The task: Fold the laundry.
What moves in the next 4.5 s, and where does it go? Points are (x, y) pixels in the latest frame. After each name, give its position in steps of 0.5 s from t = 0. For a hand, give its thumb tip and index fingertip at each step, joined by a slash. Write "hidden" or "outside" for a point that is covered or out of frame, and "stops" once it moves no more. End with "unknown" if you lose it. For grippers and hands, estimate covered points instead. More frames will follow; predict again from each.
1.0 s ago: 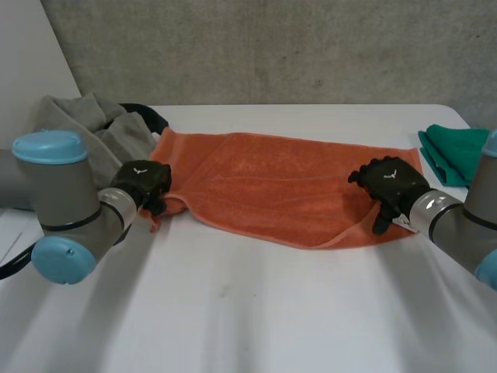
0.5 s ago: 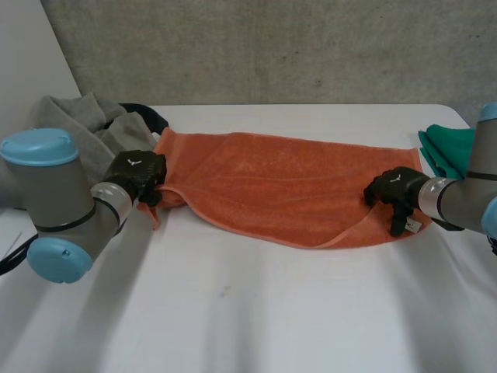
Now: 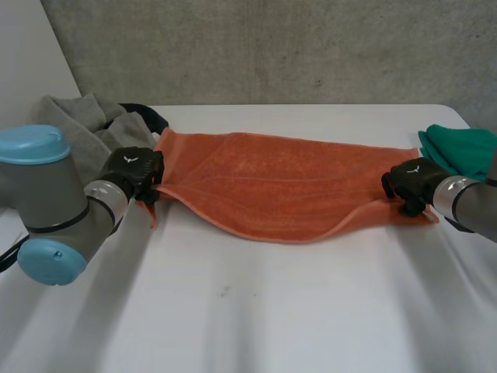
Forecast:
orange towel: (290, 184) (293, 190) (303, 204) (303, 155) (290, 173) (285, 183) (287, 186) (289, 199) (292, 224) (295, 249)
left robot hand: (154, 197)/(158, 181) (155, 198)/(160, 182) (142, 216)/(151, 198) (132, 125)/(141, 109) (140, 192)/(147, 170) (143, 222)/(151, 198) (142, 228)/(153, 203) (138, 242)/(151, 218) (128, 267)/(144, 247) (118, 293)/(137, 275)
right robot hand: (405, 211)/(391, 197) (392, 230)/(379, 217) (464, 251)/(446, 239) outside (446, 207)/(440, 198) (449, 213)/(442, 203) (453, 222)/(445, 212) (462, 234)/(453, 223) (479, 251)/(466, 238) (495, 268)/(479, 253)

